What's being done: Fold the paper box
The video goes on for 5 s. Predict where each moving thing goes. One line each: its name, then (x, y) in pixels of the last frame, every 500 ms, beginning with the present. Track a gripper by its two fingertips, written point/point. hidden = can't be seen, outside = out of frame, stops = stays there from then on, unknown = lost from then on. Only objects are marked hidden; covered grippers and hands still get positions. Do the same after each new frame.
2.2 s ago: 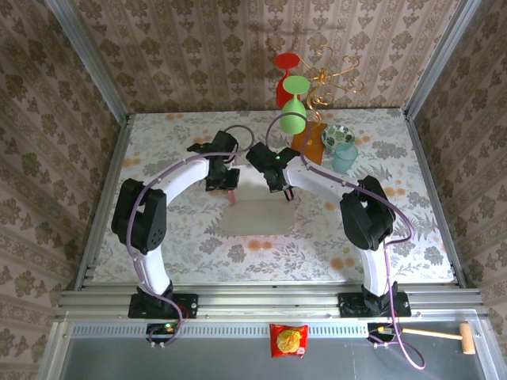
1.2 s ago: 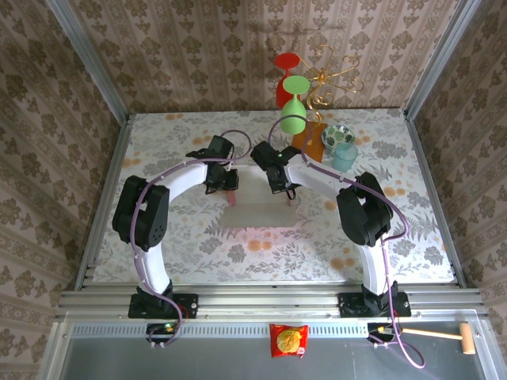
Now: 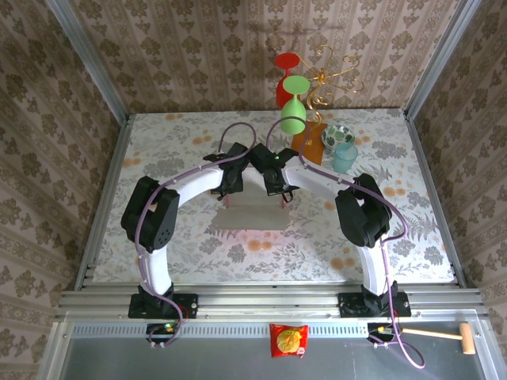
robot's left gripper: (226, 187)/(226, 187) (223, 190)/(230, 190) (228, 191)/(229, 191) (224, 189)/(228, 189) (227, 192)/(236, 192) (227, 196)/(229, 196) (227, 193)/(228, 193) (228, 192)/(229, 192) (221, 191)/(221, 191) stops
robot's right gripper: (286, 185)/(286, 185) (286, 187)/(287, 187) (286, 188)/(287, 188) (286, 187)/(286, 187) (287, 187)/(287, 187) (287, 187)/(287, 187) (288, 186)/(289, 186) (289, 184)/(289, 184) (279, 175)/(294, 175) (283, 160)/(295, 166) (281, 168)/(291, 173)

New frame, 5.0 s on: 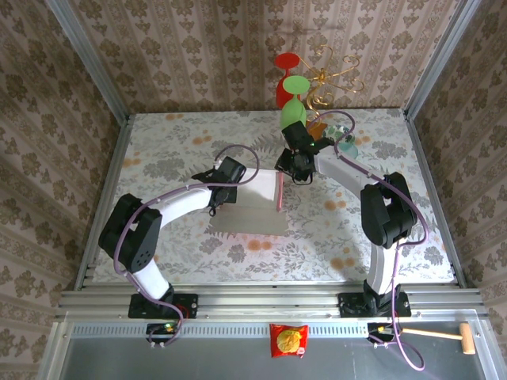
pink paper box: (250, 200) (250, 201) (250, 201) (250, 201) (250, 199) (253, 194) (255, 189) (258, 185) (259, 187) (255, 193) (240, 204)
robot's left gripper: (221, 190)/(221, 190) (221, 191)/(221, 191) (220, 191)/(220, 191) (220, 191)/(220, 191) (220, 191)/(221, 191) (220, 188)/(226, 189) (185, 148)/(205, 141) (193, 170)/(214, 163) (211, 179)/(227, 176) (218, 179)/(218, 179) (219, 170)/(219, 170)
robot's right gripper: (281, 168)/(291, 173) (283, 173)/(284, 174) (284, 169)/(295, 175) (278, 193)/(287, 195) (279, 193)/(282, 194) (285, 197)/(286, 197) (283, 202)/(284, 203) (278, 208)/(279, 209) (277, 211)/(278, 211) (273, 208)/(278, 215) (276, 179)/(286, 191)

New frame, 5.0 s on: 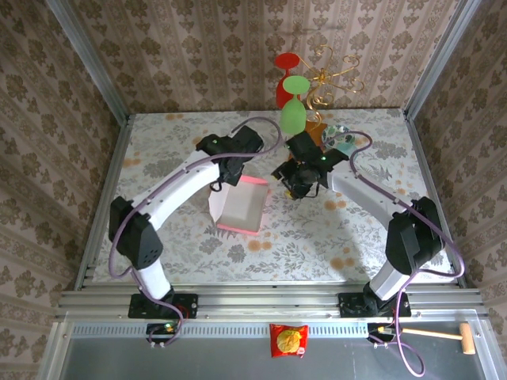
pink paper box: (240, 204) (245, 204) (246, 202) (246, 200) (244, 203) (247, 207) (247, 208) (244, 203) (241, 197) (238, 193) (237, 193)
robot's left gripper: (219, 170)/(219, 170) (236, 169)/(236, 169) (244, 170)/(244, 170) (252, 178)/(252, 179) (243, 176)/(243, 176) (244, 180)/(244, 180) (245, 179)/(245, 180) (244, 171)/(246, 178) (193, 167)/(209, 172) (180, 169)/(187, 160) (195, 159)/(200, 148)
robot's right gripper: (276, 179)/(286, 191) (273, 192)/(283, 201) (274, 195)/(279, 200) (271, 193)/(277, 198) (282, 175)/(293, 176) (277, 177)/(286, 166) (274, 179)/(279, 172) (272, 176)/(272, 175) (272, 175)/(272, 174) stops

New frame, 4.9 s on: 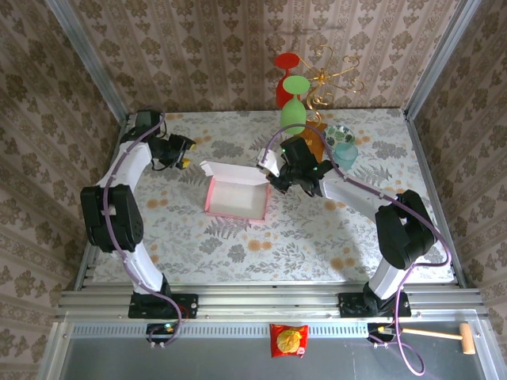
pink paper box: (237, 193) (237, 193) (238, 192) (241, 192) (245, 191) (247, 190) (249, 189) (251, 187) (255, 186) (261, 186) (263, 188)
robot's left gripper: (190, 160)/(195, 149) (204, 171)/(209, 160) (210, 173)/(213, 163) (215, 174)/(216, 167) (219, 172)/(219, 170) (219, 173)/(219, 165) (220, 174)/(220, 165) (221, 174)/(221, 168) (225, 173)/(225, 172) stops
robot's right gripper: (268, 174)/(269, 173) (268, 174)/(268, 173) (268, 174)/(268, 173) (270, 173)/(270, 172) (272, 170)/(272, 169) (272, 168)/(273, 168) (273, 168)/(273, 167) (273, 164)/(274, 164) (276, 162)/(276, 161) (273, 164)/(278, 157) (272, 158)/(287, 151)

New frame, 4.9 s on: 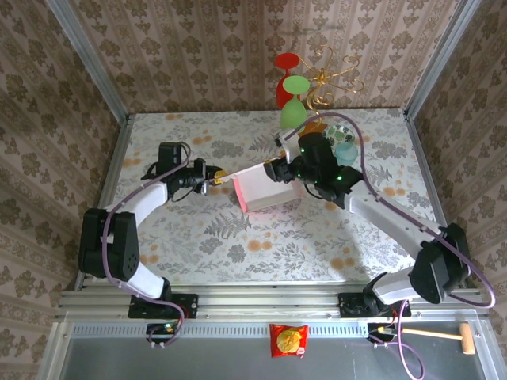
pink paper box: (265, 186) (253, 195) (251, 196) (250, 196) (248, 191) (247, 194) (247, 200) (248, 206) (249, 208) (249, 211) (252, 214)
robot's left gripper: (226, 175)/(226, 174) (220, 177)/(220, 177) (219, 178)/(219, 178) (220, 176)/(220, 176) (219, 171)/(219, 170) (220, 174)/(220, 174) (218, 186)/(220, 182) (217, 200)/(220, 195) (217, 205)/(220, 202) (215, 211)/(220, 208) (210, 216)/(217, 212)
robot's right gripper: (268, 162)/(282, 153) (279, 143)/(292, 147) (278, 169)/(285, 176) (276, 172)/(282, 180) (276, 173)/(279, 179) (275, 179)/(277, 182) (274, 180)/(276, 182) (272, 186)/(274, 187) (273, 192)/(274, 192) (274, 197)/(276, 197) (278, 199)/(279, 200)

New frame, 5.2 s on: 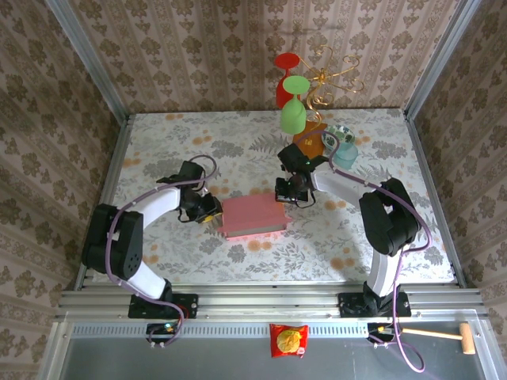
pink paper box: (253, 215) (256, 217) (256, 218) (256, 218) (256, 216) (255, 215) (253, 213) (250, 210) (247, 205) stops
robot's left gripper: (212, 217)/(220, 213) (215, 212)/(225, 206) (219, 225)/(229, 220) (226, 223)/(229, 221) (227, 222)/(229, 221) (225, 220)/(225, 220) (222, 219)/(222, 219) (220, 219)/(220, 219) (205, 210)/(212, 205) (191, 201)/(196, 187) (212, 215)/(213, 197)
robot's right gripper: (280, 200)/(281, 200) (281, 202)/(282, 202) (281, 203)/(282, 203) (280, 204)/(289, 205) (283, 207)/(296, 213) (276, 207)/(288, 213) (273, 206)/(283, 213) (261, 205)/(269, 211) (258, 202)/(263, 207) (261, 195)/(264, 202) (266, 197)/(268, 205)

